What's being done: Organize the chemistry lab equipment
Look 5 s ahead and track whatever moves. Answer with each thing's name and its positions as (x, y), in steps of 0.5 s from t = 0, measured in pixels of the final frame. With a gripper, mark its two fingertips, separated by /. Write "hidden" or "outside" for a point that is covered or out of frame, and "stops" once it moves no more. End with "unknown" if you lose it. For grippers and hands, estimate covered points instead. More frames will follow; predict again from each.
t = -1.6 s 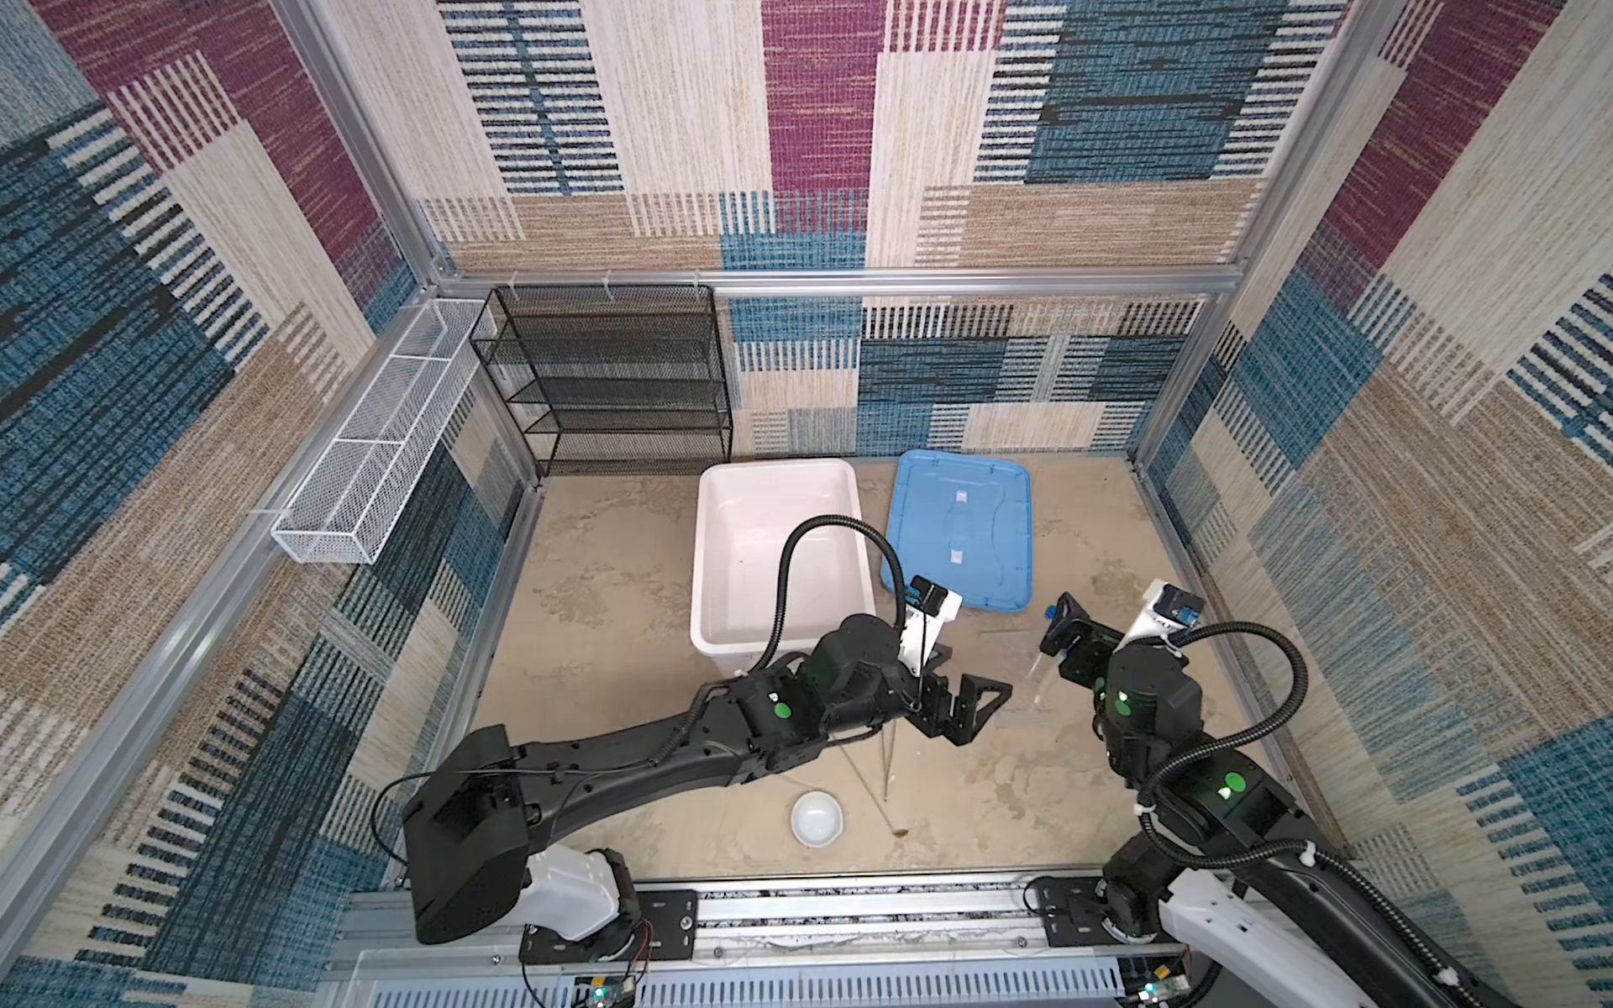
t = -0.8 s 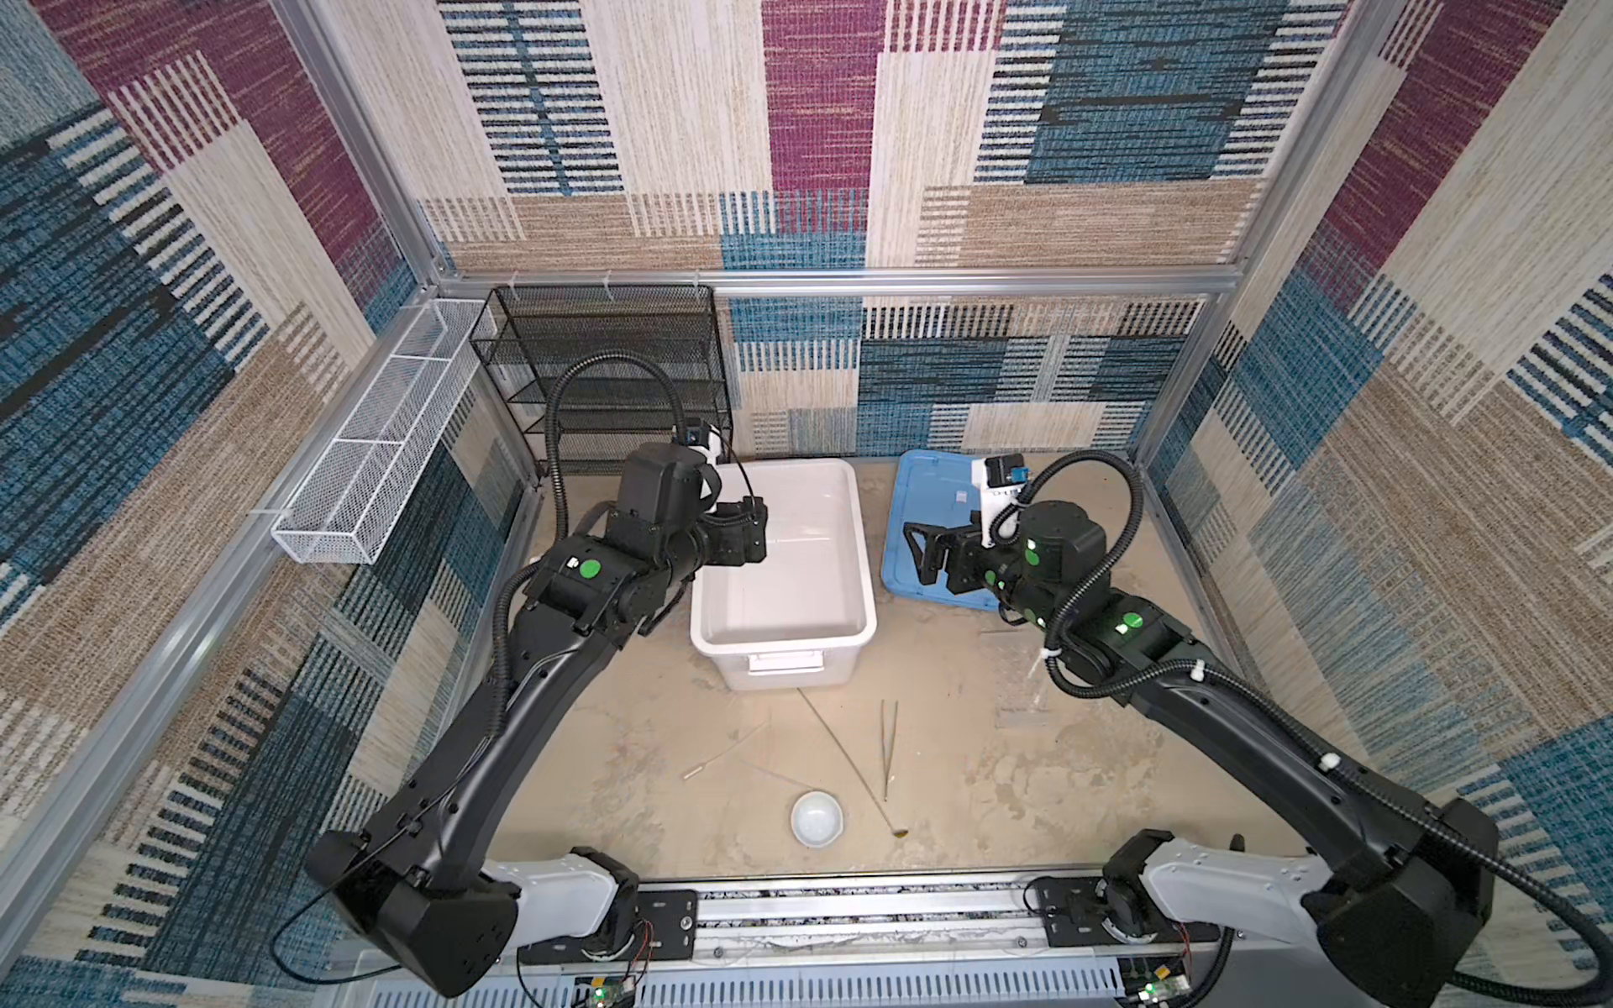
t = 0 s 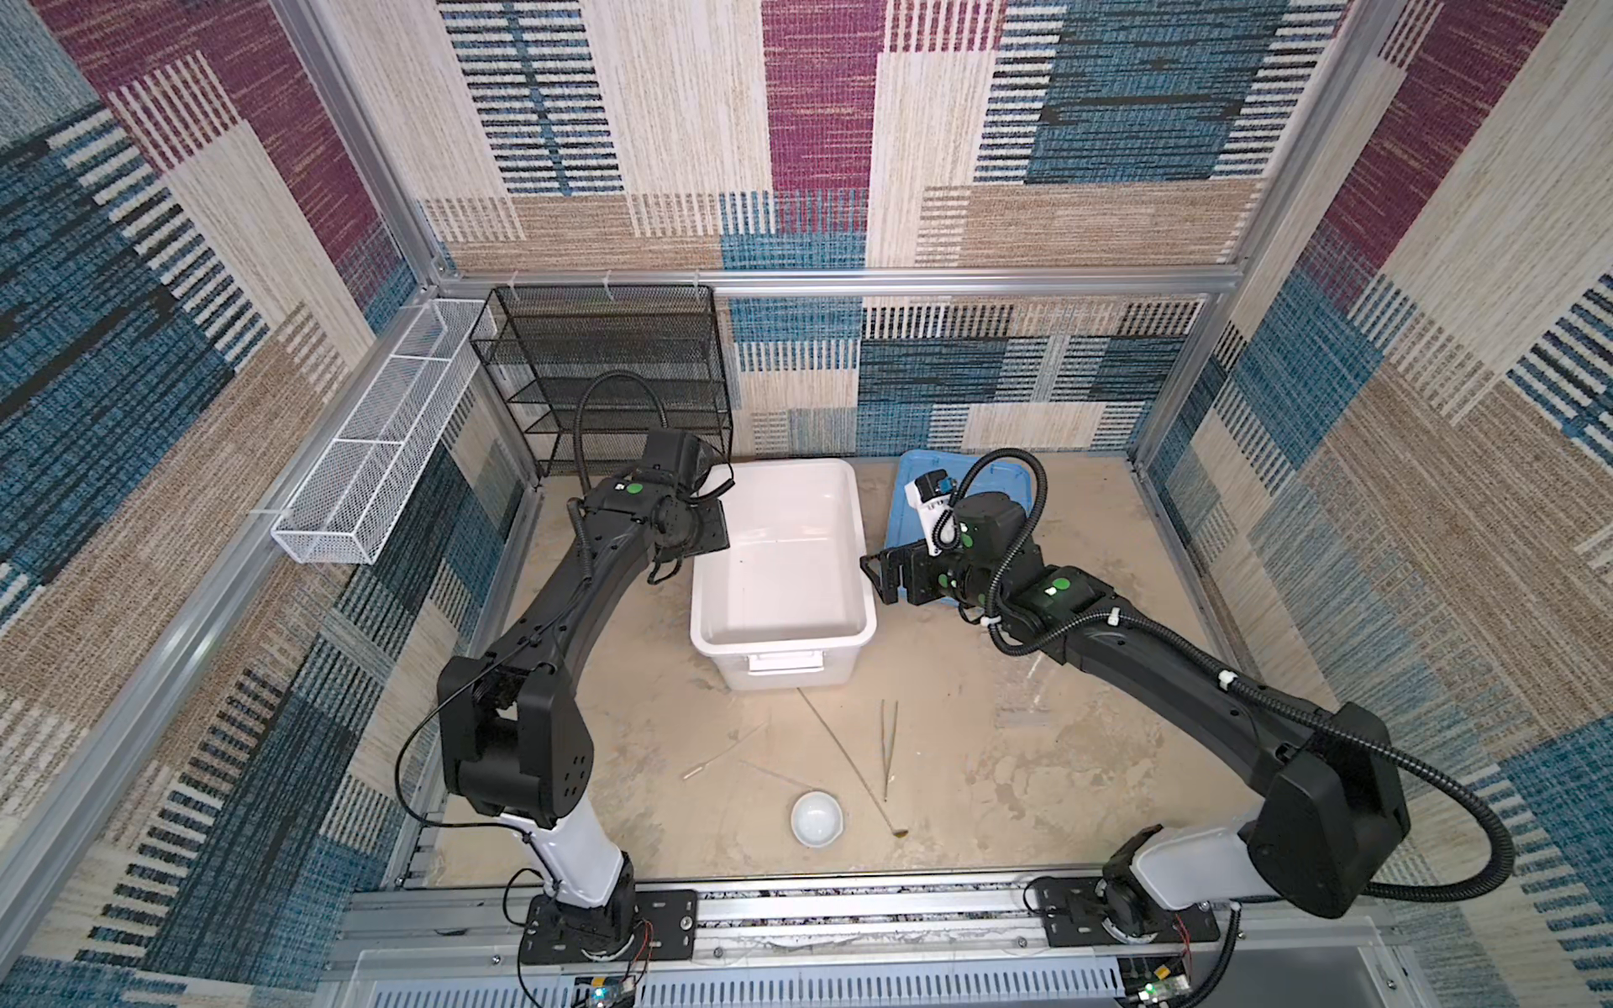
robot's left gripper: (684, 542)/(721, 533) (687, 548)/(714, 542) (689, 551)/(697, 548) (663, 587)/(676, 578) (684, 633)/(726, 601) (738, 616)/(776, 585) (777, 604)/(815, 574) (672, 545)/(722, 524) (661, 493)/(709, 492) (671, 509)/(695, 509) (647, 536)/(663, 534)
robot's right gripper: (863, 562)/(918, 545) (856, 573)/(910, 557) (848, 572)/(901, 557) (838, 567)/(886, 555) (849, 576)/(897, 565) (855, 580)/(906, 571) (866, 580)/(919, 572) stops

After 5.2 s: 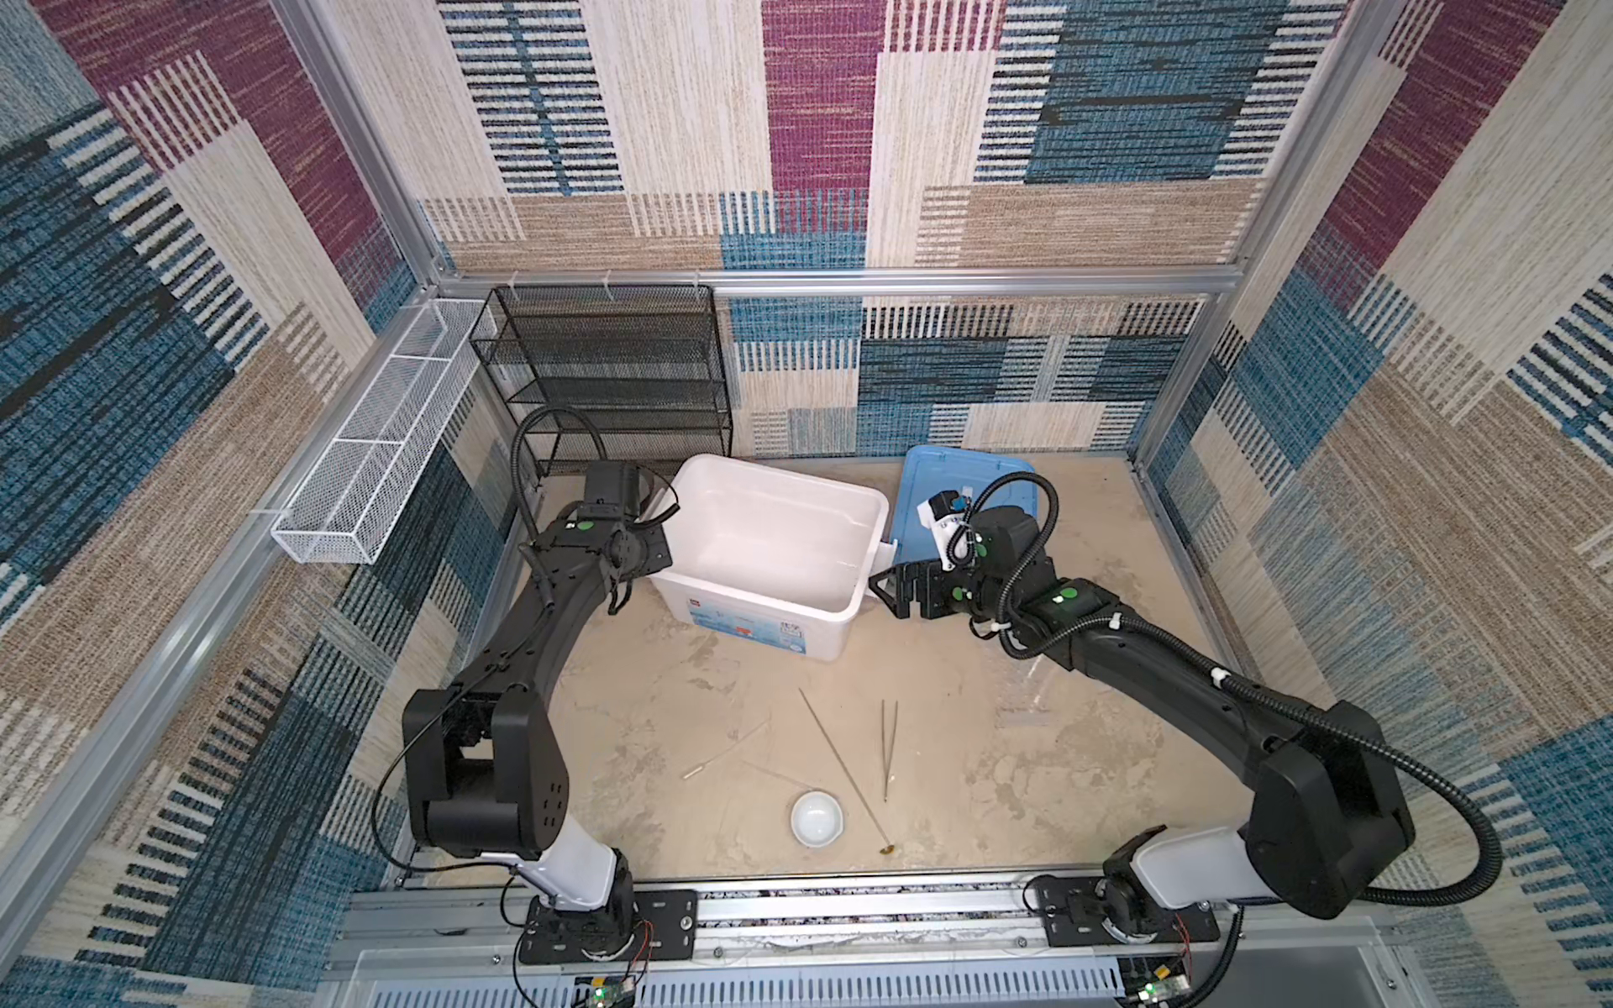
robot's left gripper: (636, 557)/(650, 553) (663, 571)/(673, 563) (674, 578)/(699, 561) (639, 558)/(699, 531) (687, 628)/(747, 621) (782, 726)/(838, 762) (806, 752)/(810, 832) (828, 781)/(813, 853) stops
robot's right gripper: (871, 582)/(921, 573) (865, 584)/(913, 578) (864, 582)/(911, 576) (872, 564)/(920, 556) (892, 596)/(940, 572) (890, 648)/(936, 617) (904, 657)/(949, 618) (913, 669)/(957, 635) stops

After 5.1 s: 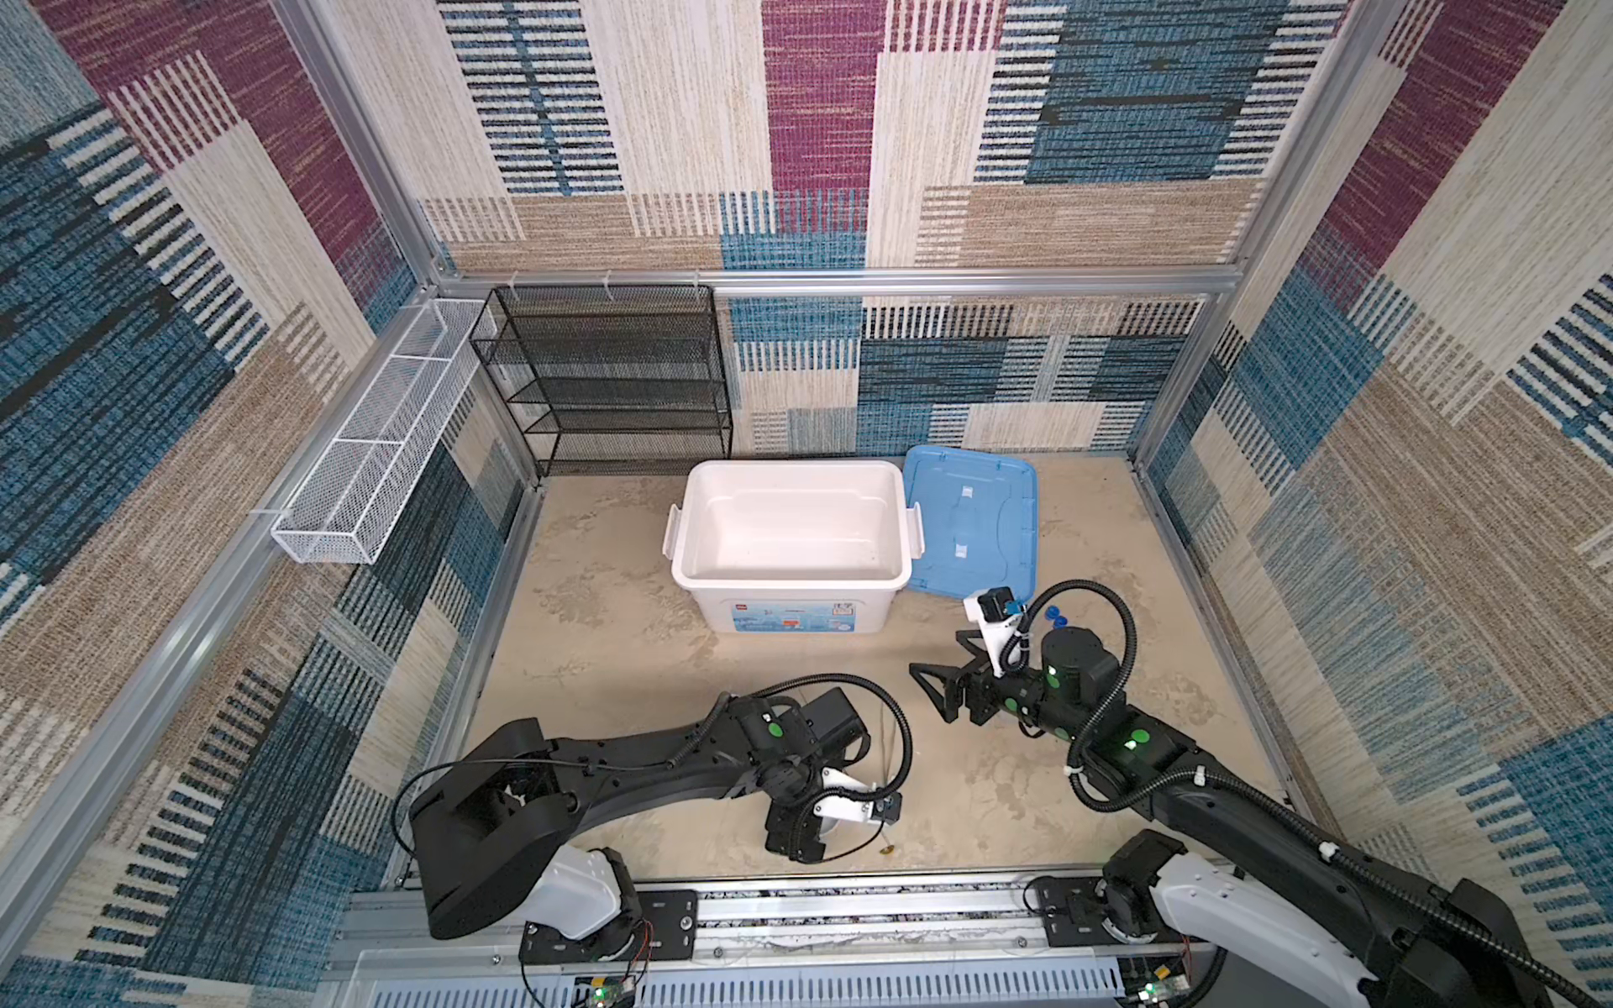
small white bowl: (817, 816) (817, 816) (817, 816) (817, 816) (816, 806) (817, 754) (824, 680) hidden hidden hidden hidden
robot's left gripper: (832, 783)/(817, 854) (833, 786)/(817, 854) (830, 789)/(814, 856) (828, 794)/(815, 847) (829, 790)/(819, 839) (832, 715)/(837, 765) (826, 606)/(850, 651) (773, 518)/(813, 538) (730, 525)/(770, 532) (729, 562)/(767, 569) (735, 575)/(772, 580)
robot's right gripper: (911, 668)/(956, 637) (911, 668)/(956, 638) (913, 667)/(958, 637) (913, 667)/(959, 638) (915, 665)/(960, 636) (915, 657)/(959, 626) (900, 637)/(939, 587) (860, 566)/(894, 520) (818, 525)/(848, 489) (809, 521)/(840, 491) (799, 524)/(828, 494)

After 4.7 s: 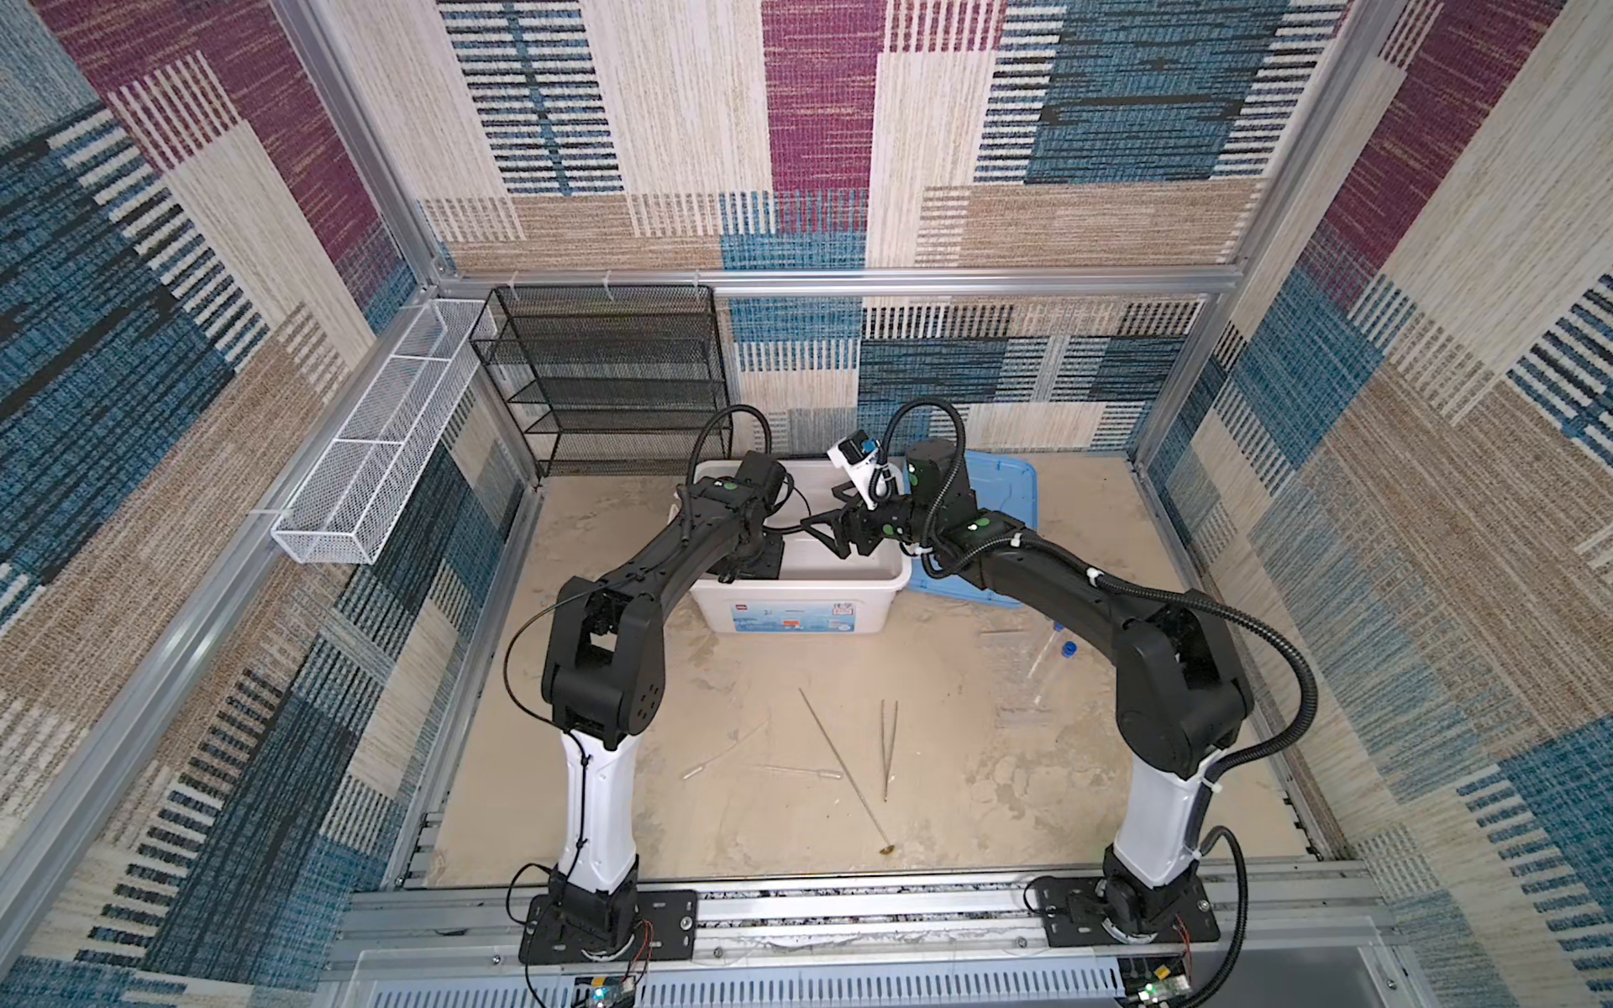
robot's left gripper: (730, 567)/(768, 573) (736, 582)/(773, 586) (740, 590)/(776, 595) (748, 589)/(781, 593) (744, 585)/(786, 589) (730, 534)/(790, 539) (718, 542)/(783, 533) (763, 634)/(832, 633) (777, 702)/(823, 685) (817, 735)/(843, 720) (817, 745)/(832, 734)
robot's right gripper: (803, 522)/(834, 492) (802, 531)/(830, 500) (808, 525)/(837, 496) (809, 524)/(839, 495) (813, 516)/(845, 488) (829, 497)/(872, 463) (892, 525)/(945, 493) (916, 635)/(962, 603) (915, 665)/(958, 638) (916, 671)/(959, 646) (909, 676)/(951, 651)

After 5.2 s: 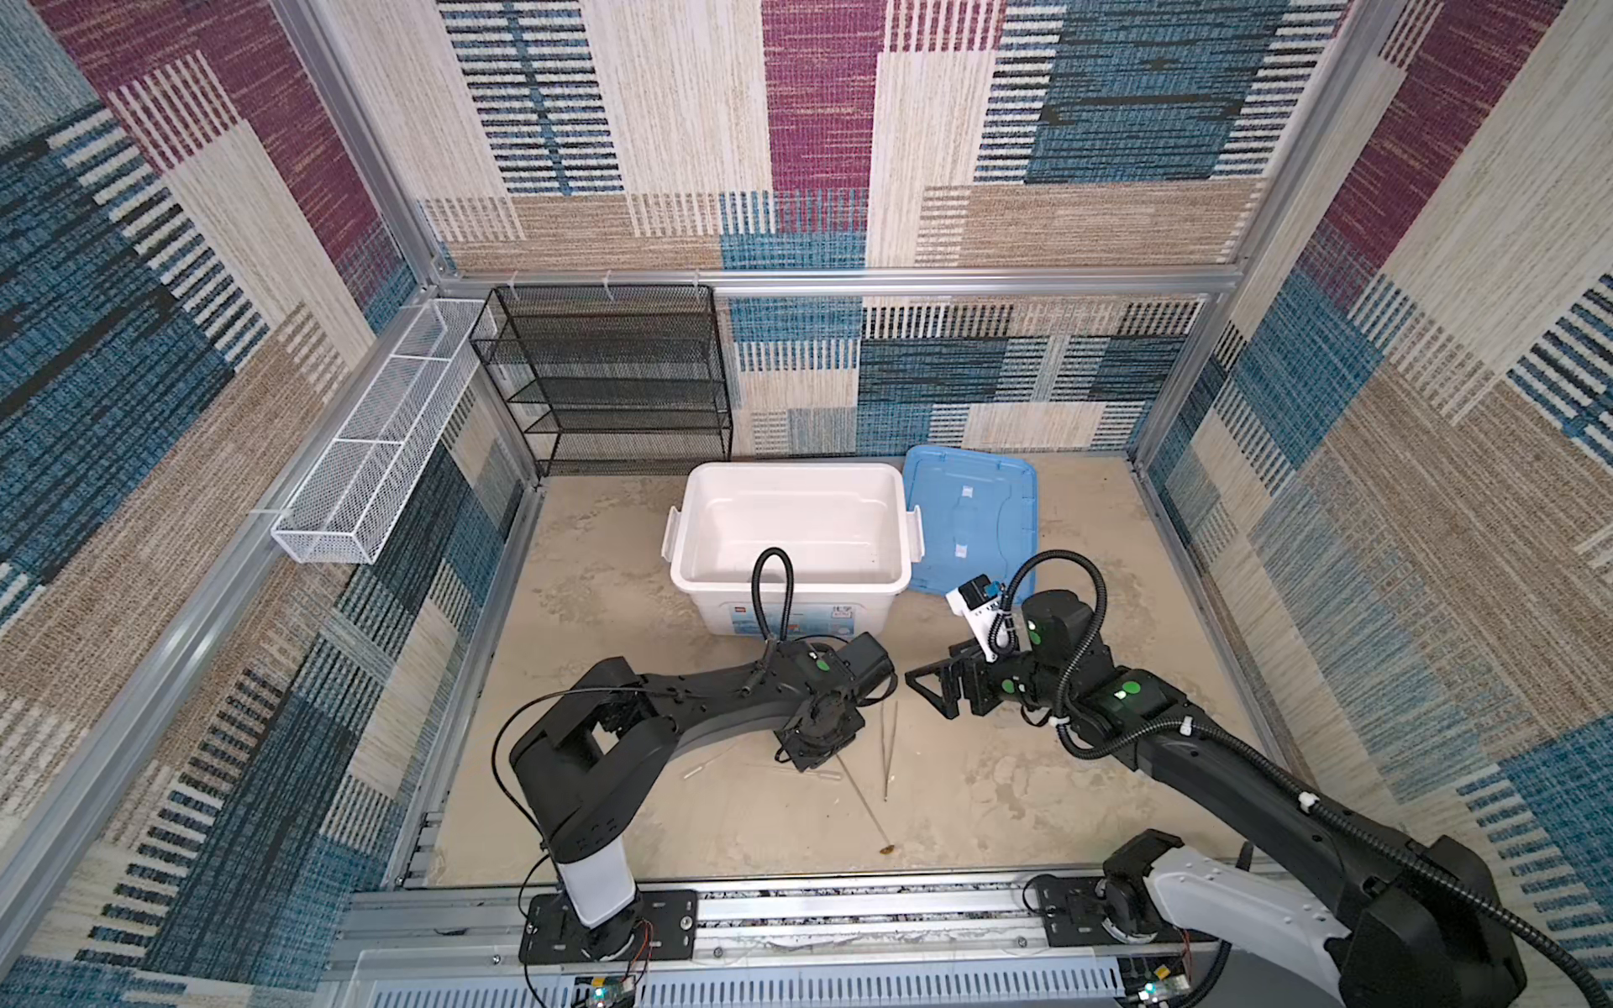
long thin metal spoon with brass tip: (847, 774) (845, 774) (844, 774) (849, 769) (851, 754) (814, 727) (735, 636) (722, 528) (756, 478) (783, 507) (805, 532)
robot's left gripper: (817, 752)/(831, 741) (821, 753)/(831, 747) (823, 754)/(824, 753) (834, 743)/(835, 742) (848, 721)/(849, 720) (805, 708)/(807, 707) (710, 593)/(711, 593) (711, 468)/(712, 468) (772, 440)/(772, 441) (811, 504)/(812, 505) (822, 550)/(822, 551)
robot's right gripper: (907, 678)/(949, 653) (907, 680)/(948, 655) (907, 679)/(950, 654) (909, 677)/(951, 652) (913, 672)/(958, 646) (913, 663)/(958, 635) (896, 604)/(935, 575) (880, 517)/(919, 490) (889, 492)/(927, 467) (894, 505)/(929, 477) (894, 505)/(933, 479)

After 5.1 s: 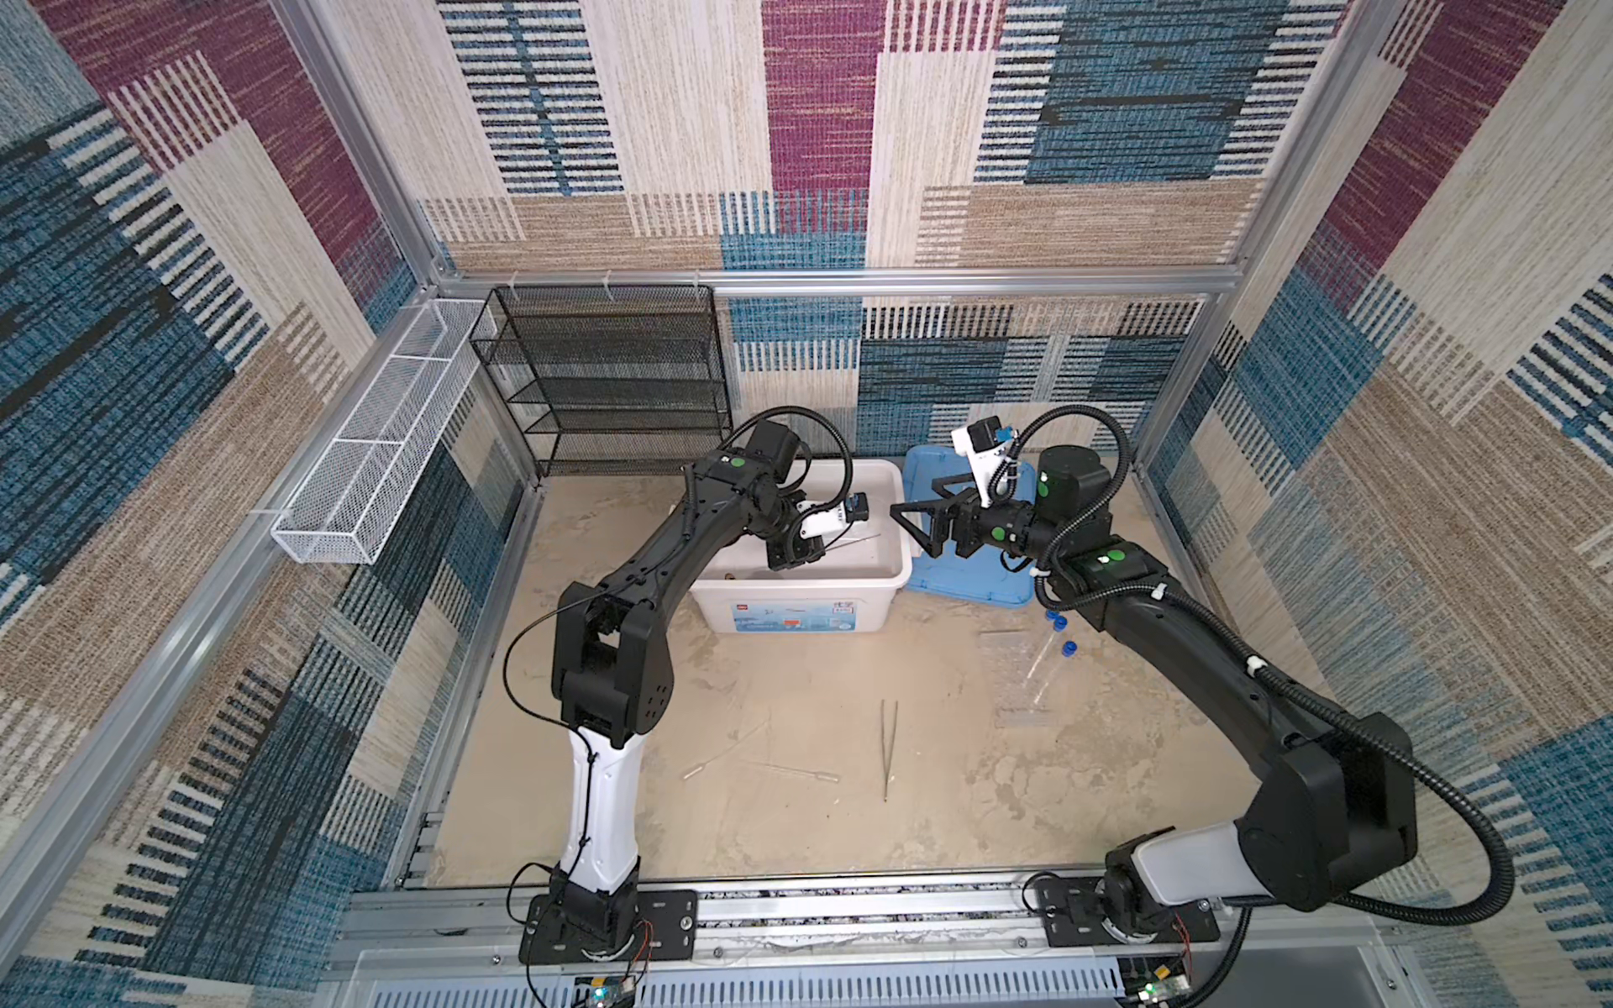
long thin metal spoon with brass tip: (809, 537) (812, 559) stops
robot's left gripper: (821, 553)/(821, 554) (823, 572)/(823, 573) (829, 579)/(829, 580) (828, 584)/(828, 585) (827, 578)/(828, 590) (828, 552)/(832, 581) (820, 480)/(834, 542) (783, 465)/(832, 519) (790, 542)/(846, 555) (840, 673)/(891, 677) (874, 722)/(912, 727)
robot's right gripper: (893, 509)/(933, 484) (895, 521)/(936, 494) (890, 536)/(928, 510) (890, 537)/(929, 510) (897, 533)/(940, 506) (901, 526)/(945, 498) (914, 515)/(961, 484) (928, 526)/(976, 496) (938, 583)/(982, 556) (949, 623)/(998, 615) (952, 636)/(1001, 630)

